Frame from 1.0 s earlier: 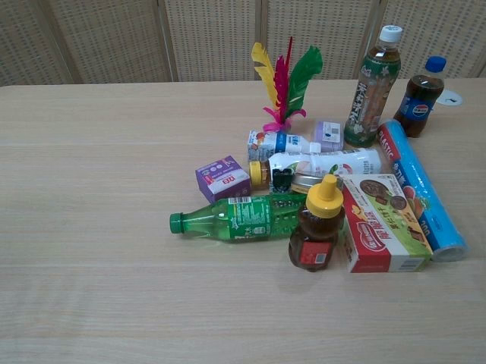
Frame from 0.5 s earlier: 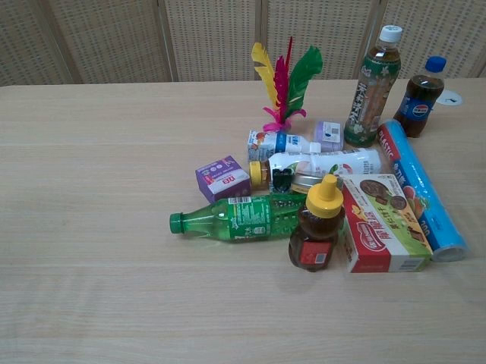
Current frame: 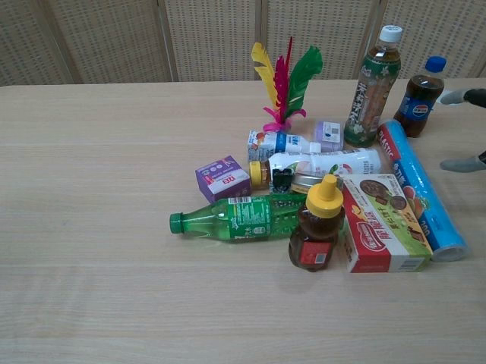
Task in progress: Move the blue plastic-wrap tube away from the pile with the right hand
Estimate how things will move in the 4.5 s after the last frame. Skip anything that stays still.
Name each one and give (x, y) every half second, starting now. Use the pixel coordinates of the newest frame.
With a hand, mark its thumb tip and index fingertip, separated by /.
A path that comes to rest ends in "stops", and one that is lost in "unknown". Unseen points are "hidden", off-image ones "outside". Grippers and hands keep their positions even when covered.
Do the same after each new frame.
blue plastic-wrap tube: (419, 187) (419, 187) (421, 187) (435, 185) (447, 177) (456, 171) (458, 167) (457, 168) (460, 155) (481, 96)
right robot hand: (441, 165)/(441, 100) (415, 177)/(421, 119) (410, 186)/(420, 129) (425, 190)/(438, 136) (445, 193)/(454, 141) (460, 197)/(453, 141) (461, 193)/(450, 149) (458, 193)/(455, 153) (456, 194)/(453, 155) outside

